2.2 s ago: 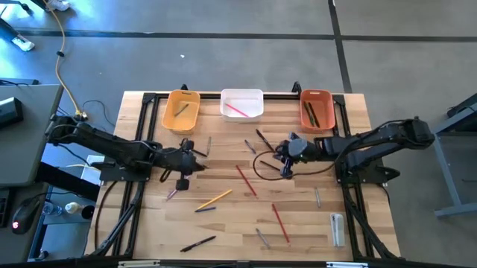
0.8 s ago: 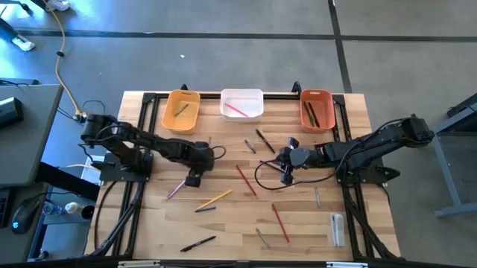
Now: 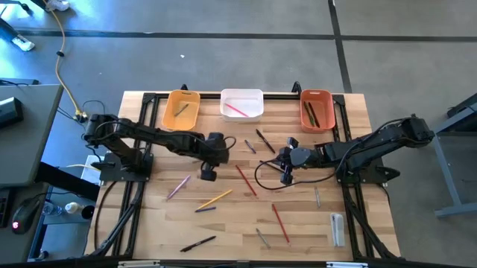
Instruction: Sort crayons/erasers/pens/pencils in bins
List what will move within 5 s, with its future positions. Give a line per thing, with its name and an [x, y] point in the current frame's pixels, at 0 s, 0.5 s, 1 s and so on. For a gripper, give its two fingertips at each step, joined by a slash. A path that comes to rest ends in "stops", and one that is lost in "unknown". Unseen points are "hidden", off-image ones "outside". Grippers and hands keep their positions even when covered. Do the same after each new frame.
dark green pencil: hidden hidden [215, 155] [216, 154] [217, 155] [218, 158] [218, 160] [221, 161] [223, 163] stops
robot's left gripper: [224, 160]/[224, 160] [222, 144]/[222, 144] [201, 155]/[201, 158] [199, 160]/[200, 164] [203, 157]/[203, 161] [200, 162]/[200, 163] [201, 163]/[201, 163] [204, 164]/[204, 164] [210, 165]/[210, 165] stops
robot's right gripper: [271, 162]/[271, 162] [271, 162]/[271, 162] [271, 162]/[271, 162] [271, 162]/[271, 162] [271, 162]/[271, 162] [271, 162]/[271, 162] [268, 162]/[268, 162] [256, 161]/[258, 155] [251, 161]/[252, 154] [247, 163]/[247, 158] [248, 164]/[248, 163]

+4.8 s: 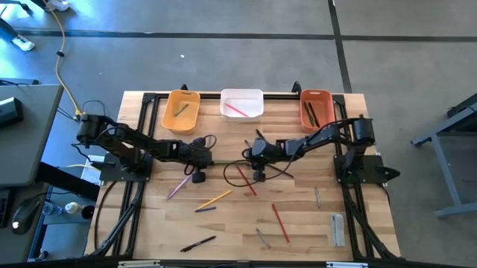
dark green pencil: [225, 163] [225, 163] [228, 162] [228, 162] [228, 162] [230, 158] [235, 137] [242, 113] [245, 100] [242, 105] [239, 109]
robot's left gripper: [212, 165]/[212, 165] [212, 164]/[212, 165] [208, 158]/[208, 164] [212, 156]/[212, 162] [212, 161]/[212, 161] [214, 158]/[214, 158] [223, 136]/[223, 136] [232, 110]/[232, 110] [230, 107]/[231, 108] [229, 108]/[229, 110] [228, 102]/[229, 105]
robot's right gripper: [247, 165]/[247, 162] [249, 164]/[249, 164] [247, 164]/[247, 164] [247, 164]/[247, 164] [247, 164]/[247, 164] [247, 164]/[247, 159] [259, 159]/[259, 156] [261, 157]/[261, 157] [261, 157]/[261, 157] [261, 158]/[261, 158] [256, 158]/[256, 158]

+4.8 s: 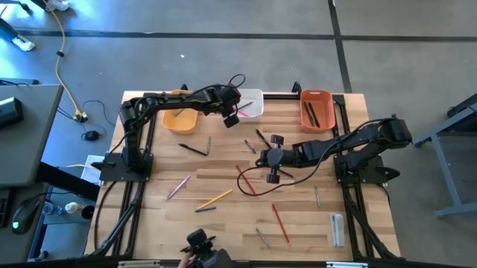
purple-gray crayon: [250, 147] [250, 147] [250, 147] [250, 147] [249, 146] [248, 146] [232, 142] [226, 141] [226, 144] stops
robot's left gripper: [228, 105]/[230, 108] [225, 112]/[225, 112] [216, 134]/[216, 134] [214, 130]/[214, 130] [214, 130]/[214, 130] [213, 130]/[214, 132] [213, 128]/[214, 132] [214, 130]/[215, 135] [219, 138]/[220, 144] [224, 141]/[224, 146] [224, 145]/[224, 145]
robot's right gripper: [261, 159]/[261, 159] [259, 157]/[259, 157] [260, 151]/[261, 148] [251, 149]/[254, 145] [252, 149]/[253, 148] [248, 147]/[248, 147] [232, 144]/[232, 143] [228, 144]/[229, 144] [228, 145]/[228, 144] [227, 148]/[227, 147] [226, 152]/[228, 147]

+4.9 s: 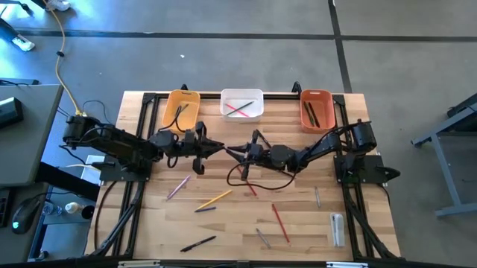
purple-gray crayon: [224, 147] [218, 137] [197, 111] hidden hidden hidden hidden hidden hidden hidden hidden
olive green crayon: [181, 110] [181, 110] hidden [181, 110] [181, 110] [182, 114] [183, 119] [183, 120] [184, 121] [187, 122] [189, 124]
robot's left gripper: [224, 146]/[224, 146] [218, 134]/[218, 134] [193, 101]/[194, 101] [190, 100]/[190, 100] [186, 102]/[187, 103] [186, 113]/[186, 113] [186, 109]/[188, 112] [184, 101]/[185, 103] [180, 101]/[180, 101] [188, 102]/[188, 102] [199, 99]/[199, 99]
robot's right gripper: [227, 151]/[227, 148] [228, 151]/[232, 141] [238, 153]/[239, 150] [242, 154]/[243, 154] [241, 132]/[241, 132] [240, 126]/[240, 126] [240, 126]/[240, 126] [239, 129]/[239, 129] [238, 133]/[238, 133] stops

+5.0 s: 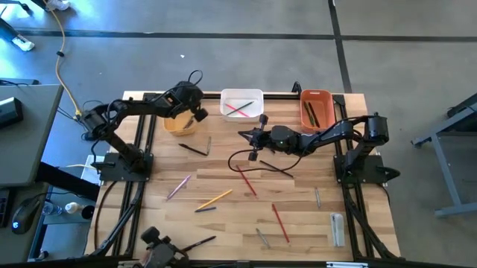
robot's left gripper: [199, 99]/[199, 99] [187, 101]/[187, 101] [197, 101]/[197, 101] [195, 96]/[195, 96] [206, 117]/[206, 117] [206, 140]/[206, 140] [206, 146]/[206, 146] stops
robot's right gripper: [238, 133]/[238, 133] [238, 133]/[238, 133] [238, 135]/[238, 135] [239, 136]/[239, 136] [243, 154]/[243, 154] [257, 177]/[257, 177] [277, 193]/[277, 193] [281, 208]/[281, 208] [281, 218]/[285, 213] [280, 221]/[284, 216] [286, 214]/[289, 210]

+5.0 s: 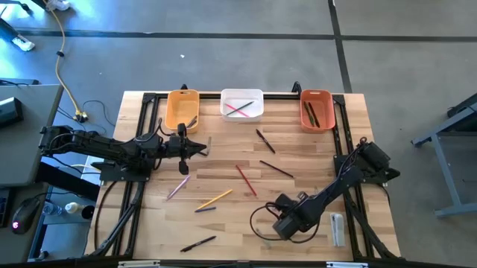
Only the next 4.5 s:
red pencil: hidden hidden hidden hidden [303, 191] hidden hidden [280, 170] hidden [238, 105]
gray crayon: hidden hidden [317, 197] [317, 197] [317, 197] [315, 197] hidden [318, 185] [322, 179] [323, 174]
robot's right gripper: [286, 214]/[289, 210] [287, 206]/[288, 205] [278, 191]/[279, 189] [296, 188]/[296, 186] [300, 189]/[303, 185] [300, 189]/[303, 184] [297, 188]/[298, 188] [282, 177]/[283, 176] [254, 126]/[254, 125] [241, 97]/[242, 96]

